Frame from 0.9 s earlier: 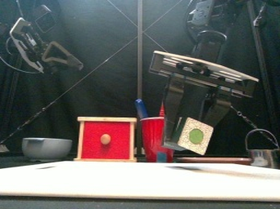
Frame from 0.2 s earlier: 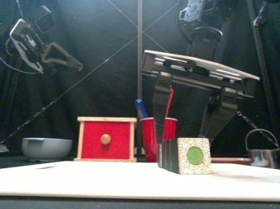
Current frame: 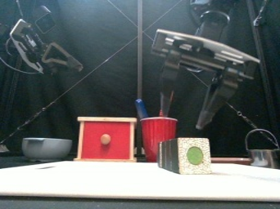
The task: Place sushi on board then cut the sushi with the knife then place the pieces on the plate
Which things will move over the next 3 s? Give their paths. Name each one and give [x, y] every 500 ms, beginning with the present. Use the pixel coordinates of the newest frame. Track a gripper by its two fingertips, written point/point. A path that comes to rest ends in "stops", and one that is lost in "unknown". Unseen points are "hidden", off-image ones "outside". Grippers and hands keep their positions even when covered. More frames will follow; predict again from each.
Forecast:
robot's left gripper: [76, 63]/[76, 63] [76, 65]/[76, 64] [75, 67]/[75, 67] [75, 72]/[75, 71] [74, 73]/[74, 73] [72, 77]/[72, 77] [72, 78]/[72, 78]
robot's right gripper: [164, 107]/[201, 118] [182, 52]/[203, 70] [185, 51]/[195, 64] [175, 59]/[185, 73] [170, 69]/[176, 82] [162, 87]/[166, 96] [162, 98]/[166, 104]

